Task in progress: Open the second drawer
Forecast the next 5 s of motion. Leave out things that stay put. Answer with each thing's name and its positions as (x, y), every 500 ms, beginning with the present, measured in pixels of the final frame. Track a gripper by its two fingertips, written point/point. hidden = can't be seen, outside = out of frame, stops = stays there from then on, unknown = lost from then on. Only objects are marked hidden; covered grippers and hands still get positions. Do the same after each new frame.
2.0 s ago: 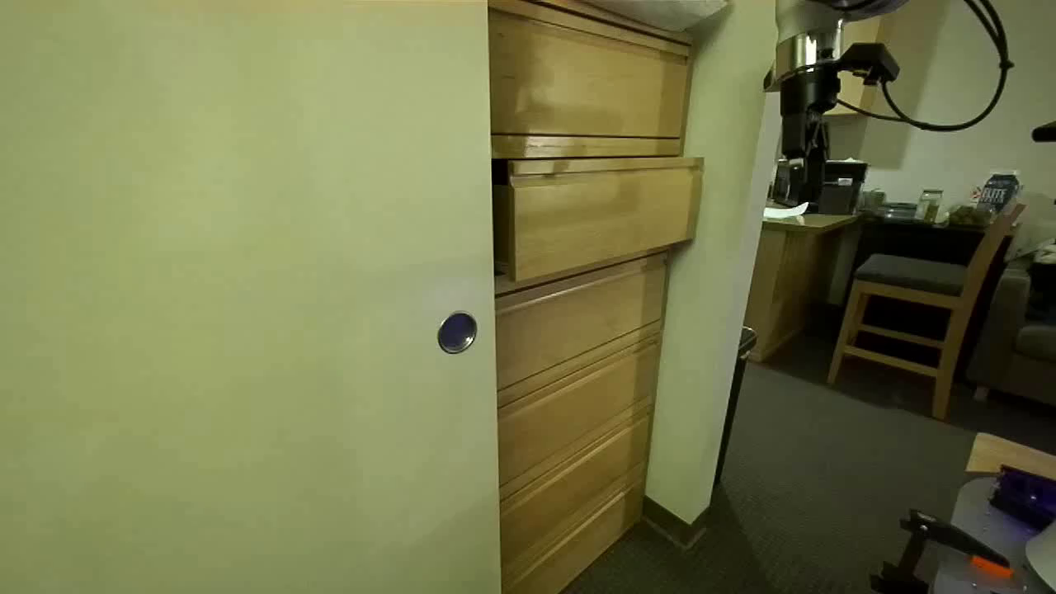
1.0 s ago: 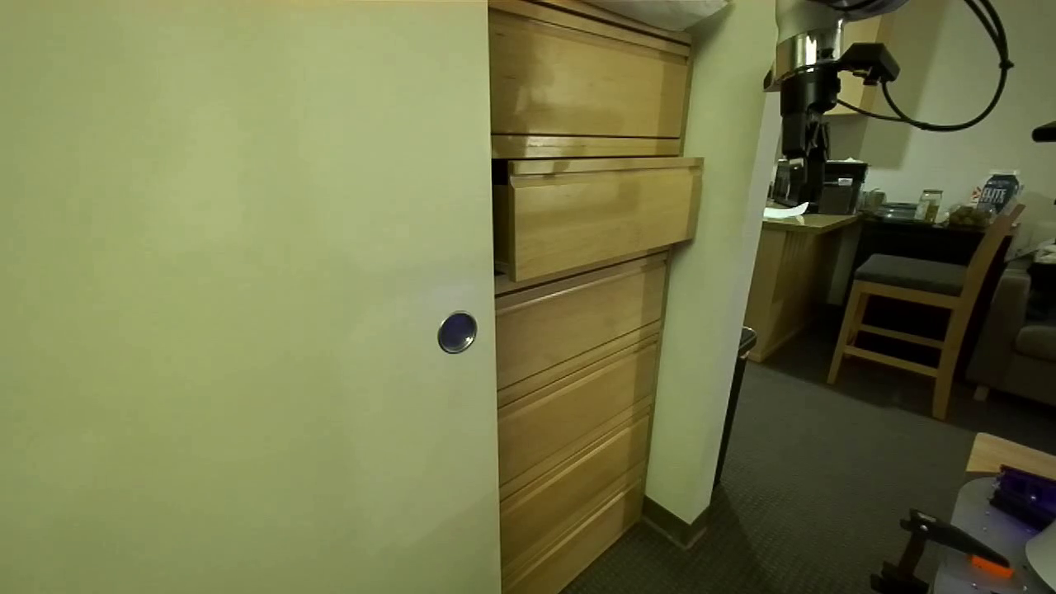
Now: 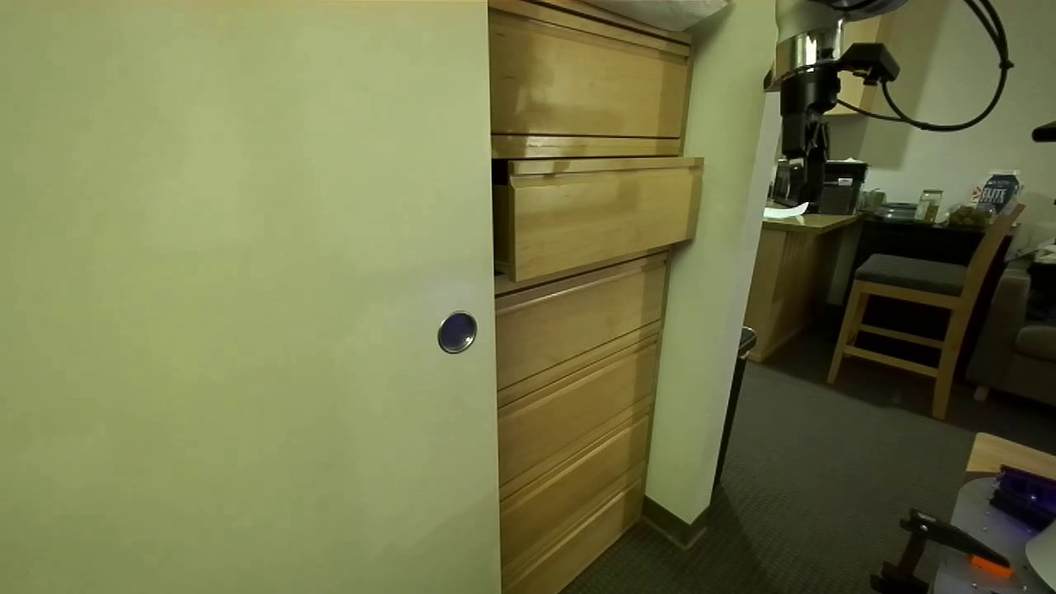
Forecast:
gripper: (816, 187)/(799, 186) (806, 182)/(789, 181) (764, 174)/(758, 173) (721, 166)/(730, 169) (676, 159)/(689, 167) (650, 150)/(667, 162) (635, 145)/(655, 159) (621, 152)/(640, 167) (611, 153)/(630, 170) (607, 158)/(625, 176) (604, 167)/(622, 184)

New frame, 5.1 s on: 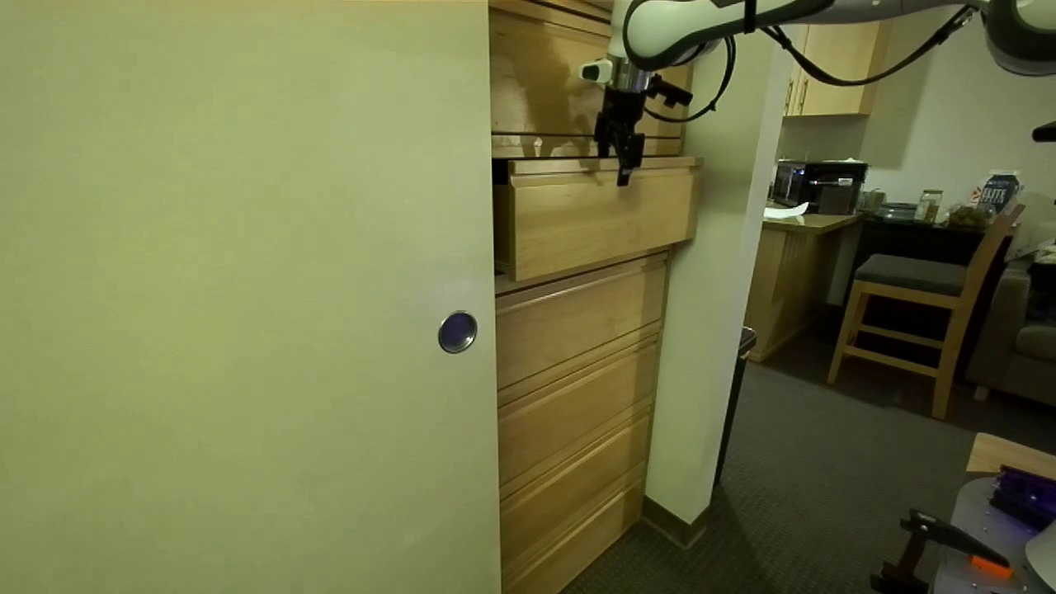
light wooden drawer: (592, 214) (595, 215) (598, 216) (601, 217) (605, 219) (614, 221) (625, 224) (637, 228) (646, 231) (654, 233) (663, 234)
gripper: (604, 167)/(622, 185) (608, 175)/(627, 191) (623, 172)/(643, 184) (633, 169)/(655, 179) (639, 170)/(664, 180) (654, 176)/(683, 184) (680, 181)/(712, 185) (702, 183)/(739, 185) (722, 175)/(763, 176) (737, 169)/(783, 170) (755, 170)/(806, 167)

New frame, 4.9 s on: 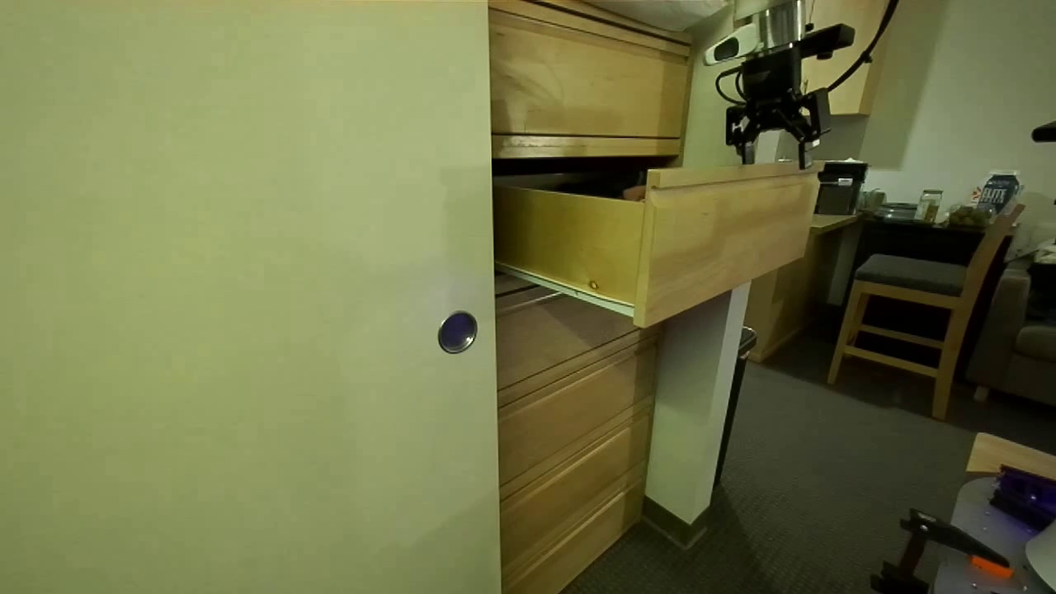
gripper: (752, 170)/(803, 168) (762, 169)/(816, 166) (763, 170)/(817, 165) (763, 169)/(816, 165) (746, 148)/(787, 147) (749, 141)/(772, 143) (763, 136)/(775, 138) (785, 126)/(793, 127) (800, 121)/(809, 122) (803, 125)/(814, 128) (805, 138)/(816, 143)

